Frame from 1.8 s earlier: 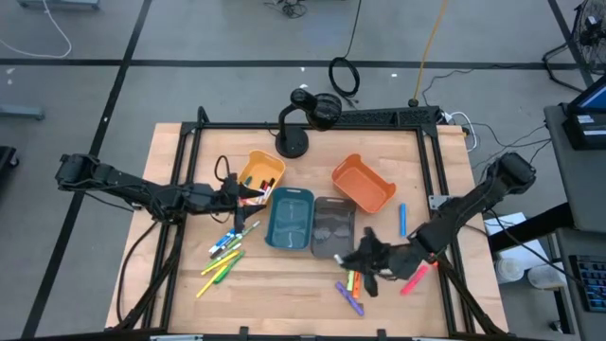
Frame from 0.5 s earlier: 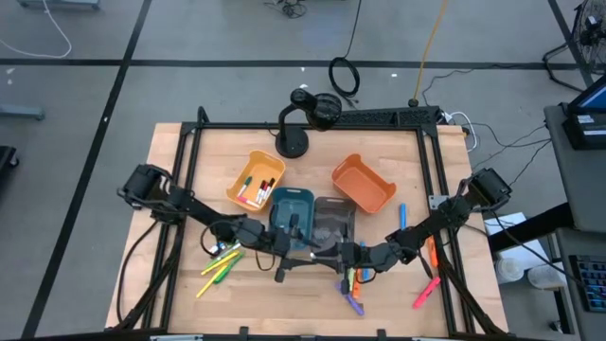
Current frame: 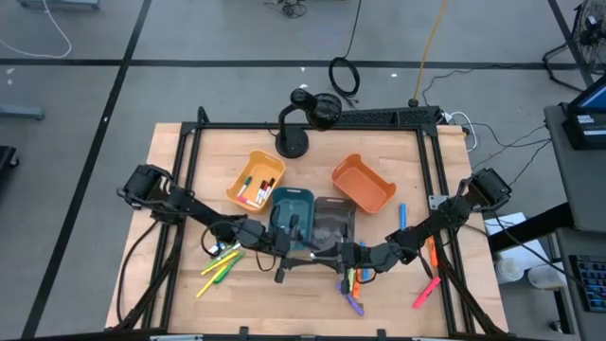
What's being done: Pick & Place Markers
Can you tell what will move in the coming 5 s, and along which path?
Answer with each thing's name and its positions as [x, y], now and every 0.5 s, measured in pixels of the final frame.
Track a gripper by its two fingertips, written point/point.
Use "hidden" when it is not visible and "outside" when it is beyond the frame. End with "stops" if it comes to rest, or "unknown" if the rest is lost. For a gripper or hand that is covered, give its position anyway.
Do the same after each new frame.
white marker with dark cap: [314, 260] [311, 253] [268, 212] [249, 183] [251, 185] [251, 199] stops
robot's left gripper: [319, 250]/[316, 264] [315, 249]/[314, 251] [275, 208]/[275, 211] [251, 174]/[252, 176] [255, 176]/[257, 179] [254, 175]/[257, 180] [254, 175]/[257, 180] [260, 191]/[261, 197] [258, 212]/[257, 218] [226, 229]/[229, 235] [217, 230]/[222, 235]
robot's right gripper: [312, 259]/[312, 257] [312, 260]/[312, 253] [313, 264]/[313, 254] [311, 260]/[312, 251] [312, 261]/[312, 251] [312, 261]/[312, 251] [312, 261]/[312, 251] [325, 265]/[324, 255] [352, 236]/[352, 226] [362, 217]/[363, 207] [372, 227]/[372, 216]

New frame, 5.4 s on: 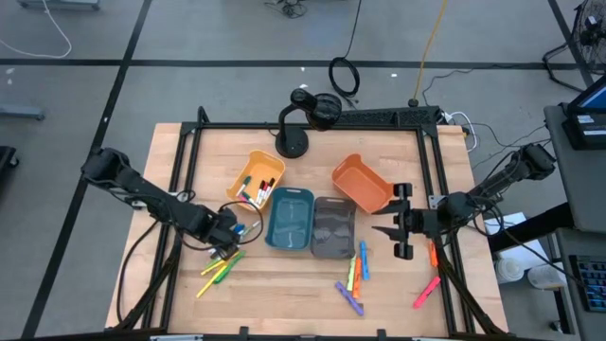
light blue and white pen: [229, 236] [229, 236] [229, 236] [229, 235] [248, 228] [269, 221] [299, 218] [326, 224] [333, 233] [344, 239] [349, 240]
robot's left gripper: [219, 235]/[223, 240] [220, 233]/[224, 238] [220, 233]/[224, 237] [218, 235]/[221, 239] [222, 229]/[223, 230] [276, 223]/[276, 225] [307, 210]/[307, 213] [324, 220]/[324, 220] [324, 221]/[324, 221] [316, 223]/[316, 223] [261, 231]/[261, 233]
robot's right gripper: [373, 226]/[373, 215] [371, 228]/[371, 217] [371, 228]/[370, 217] [371, 228]/[370, 217] [370, 229]/[370, 217] [358, 217]/[359, 206] [323, 224]/[324, 214] [313, 231]/[312, 221] [313, 231]/[313, 221] [337, 228]/[337, 217] [340, 233]/[339, 222]

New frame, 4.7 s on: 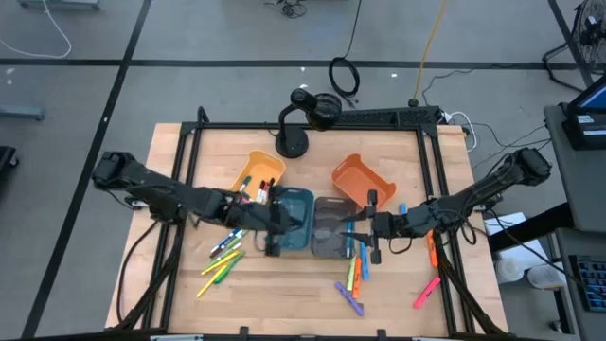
dark blue and white pen: [226, 239] [226, 239] [226, 239] [226, 239] [226, 239] [227, 236] [251, 227] [279, 223] [299, 231] [302, 233] [311, 234]
robot's left gripper: [302, 223]/[302, 224] [239, 224]/[242, 230] [219, 227]/[226, 235] [218, 232]/[224, 239] [217, 236]/[221, 240] [219, 230]/[220, 231] [255, 218]/[256, 220] [289, 220]/[290, 222] [308, 230]/[308, 233] [310, 232]/[310, 235] [311, 230]/[311, 238]
robot's right gripper: [339, 232]/[339, 222] [340, 233]/[339, 223] [340, 233]/[339, 223] [340, 233]/[339, 223] [340, 233]/[339, 223] [340, 233]/[339, 223] [336, 230]/[336, 219] [314, 236]/[313, 226] [301, 247]/[299, 231] [300, 242]/[300, 236] [301, 239]/[301, 238]

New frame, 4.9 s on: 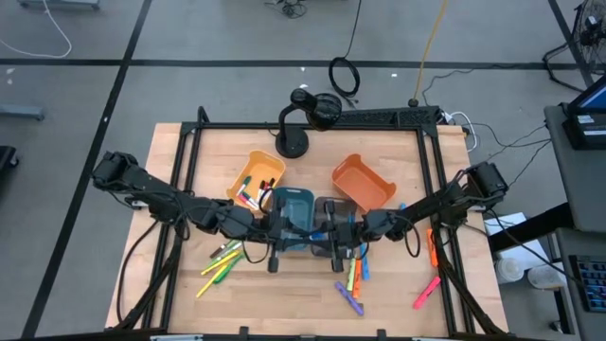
dark blue and white pen: [308, 235] [323, 232] [330, 228] [327, 234] [334, 232] [339, 231] stops
gray and white pen: [226, 246] [226, 246] [226, 246] [226, 246] [226, 246] [227, 246] [227, 244] [227, 243] [225, 237] [237, 235] [258, 236]
robot's left gripper: [313, 235]/[313, 239] [282, 206]/[284, 223] [267, 203]/[269, 218] [265, 207]/[267, 221] [238, 224]/[241, 236] [224, 234]/[229, 245] [217, 238]/[223, 247] [214, 241]/[217, 246] [212, 237]/[213, 239] [240, 233]/[240, 235] [263, 243]/[263, 245]
robot's right gripper: [300, 240]/[300, 239] [313, 232]/[312, 231] [331, 230]/[331, 228] [331, 234]/[332, 225] [329, 233]/[330, 224] [329, 235]/[330, 226] [329, 238]/[329, 229] [329, 238]/[329, 229] [329, 238]/[329, 229] [328, 237]/[328, 228] [311, 236]/[311, 226]

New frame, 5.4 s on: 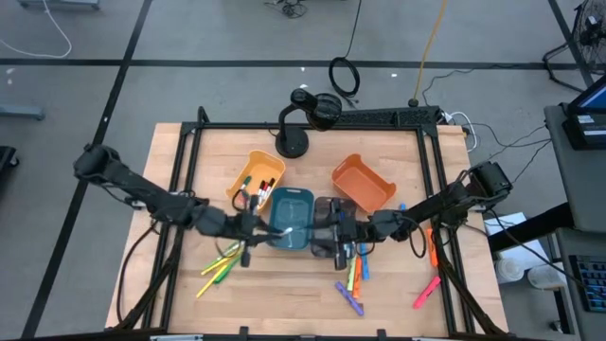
gray and white pen: [276, 236] [293, 239] [305, 241] [312, 239] [329, 233] [336, 231] [342, 233] [321, 229] stops
robot's left gripper: [282, 234]/[282, 237] [303, 239]/[303, 241] [310, 243]/[309, 246] [306, 232]/[303, 244] [271, 210]/[271, 227] [262, 208]/[264, 224] [261, 209]/[263, 224] [260, 211]/[262, 226] [247, 225]/[252, 238] [241, 232]/[247, 244] [239, 237]/[241, 240]
robot's right gripper: [304, 240]/[304, 229] [305, 247]/[304, 233] [305, 243]/[304, 237] [307, 241]/[307, 240] [332, 235]/[332, 234] [336, 229]/[336, 224] stops

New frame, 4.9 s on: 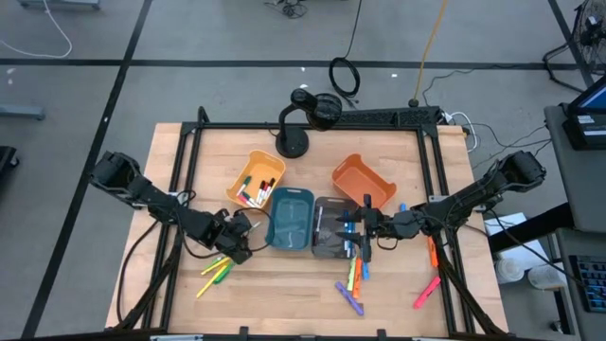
green and white pen: [243, 234] [237, 240] [256, 240] [285, 239] [311, 239] [320, 243] [321, 242] [328, 239] [333, 229] [339, 231] [345, 234]
robot's left gripper: [239, 235]/[242, 241] [236, 240]/[237, 241] [257, 239]/[257, 241] [293, 243]/[292, 246] [319, 243]/[318, 245] [325, 245]/[324, 247] [325, 243]/[324, 246] [295, 222]/[295, 233] [258, 221]/[259, 229] [253, 224]/[255, 231] [253, 230]/[255, 236]
robot's right gripper: [335, 232]/[336, 220] [335, 232]/[336, 220] [335, 232]/[336, 220] [331, 235]/[331, 222] [319, 250]/[317, 233] [322, 257]/[319, 243] [319, 249]/[319, 247] [323, 241]/[323, 240] [328, 229]/[328, 228] [328, 230]/[329, 226] [328, 232]/[328, 222]

